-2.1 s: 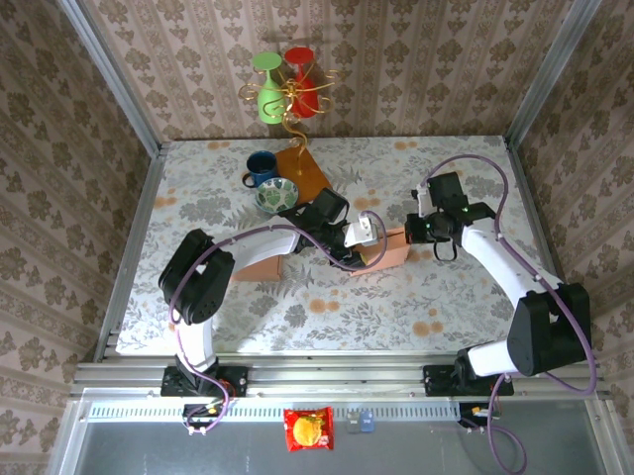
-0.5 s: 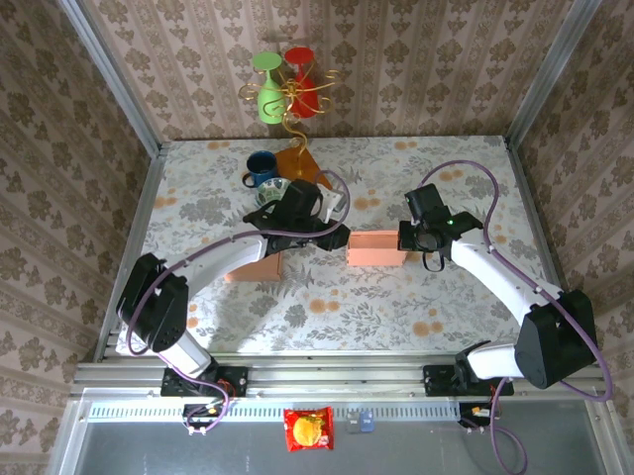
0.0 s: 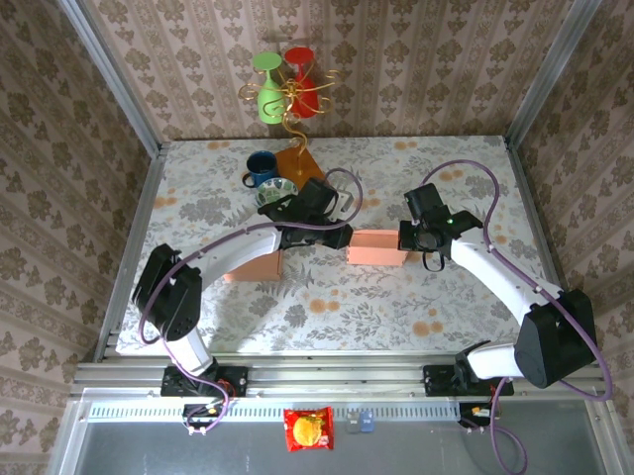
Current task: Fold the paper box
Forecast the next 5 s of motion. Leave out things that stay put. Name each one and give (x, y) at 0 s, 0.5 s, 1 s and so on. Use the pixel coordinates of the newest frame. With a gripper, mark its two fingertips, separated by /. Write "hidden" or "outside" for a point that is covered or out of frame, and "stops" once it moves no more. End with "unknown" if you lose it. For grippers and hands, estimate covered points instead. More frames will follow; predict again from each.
robot's right gripper: (410, 238)/(411, 238) (410, 238)/(411, 238) (409, 238)/(410, 238) (409, 238)/(410, 238) (410, 238)/(411, 238) (410, 238)/(411, 238) (409, 240)/(410, 240) (395, 243)/(414, 250) (414, 228)/(420, 250) (408, 236)/(412, 256) (407, 242)/(411, 255)

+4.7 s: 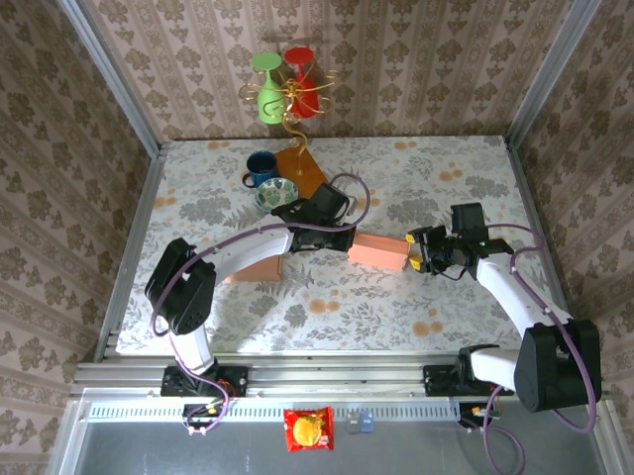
robot's left gripper: (349, 241)/(349, 241) (346, 241)/(351, 242) (340, 230)/(349, 229) (347, 236)/(356, 234) (347, 238)/(355, 238) (347, 241)/(355, 240) (348, 243)/(355, 242) (349, 246)/(354, 247) (342, 272)/(347, 274) (337, 257)/(351, 261) (231, 208)/(265, 199)
robot's right gripper: (408, 240)/(411, 258) (407, 242)/(411, 255) (408, 243)/(411, 255) (408, 243)/(411, 255) (411, 245)/(417, 260) (408, 248)/(413, 260) (408, 253)/(411, 261) (413, 244)/(418, 259) (413, 248)/(418, 262) (415, 243)/(432, 268) (453, 217)/(486, 236)

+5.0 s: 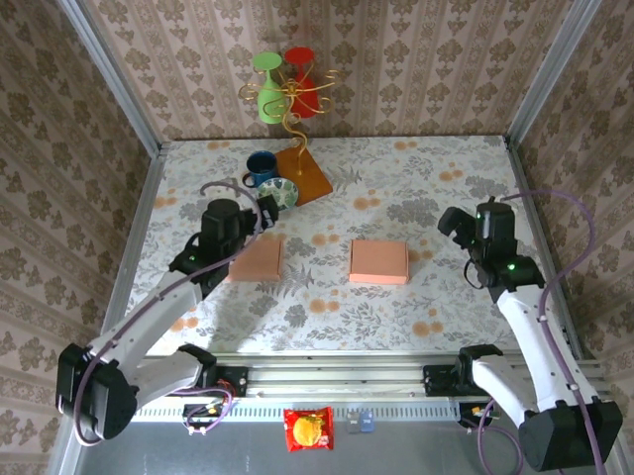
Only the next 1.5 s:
robot's left gripper: (232, 207)/(267, 199) (174, 246)/(210, 238) (183, 235)/(218, 230) (186, 230)/(220, 227)
robot's right gripper: (452, 216)/(486, 236) (435, 225)/(470, 231) (428, 224)/(462, 227) (427, 220)/(461, 223)

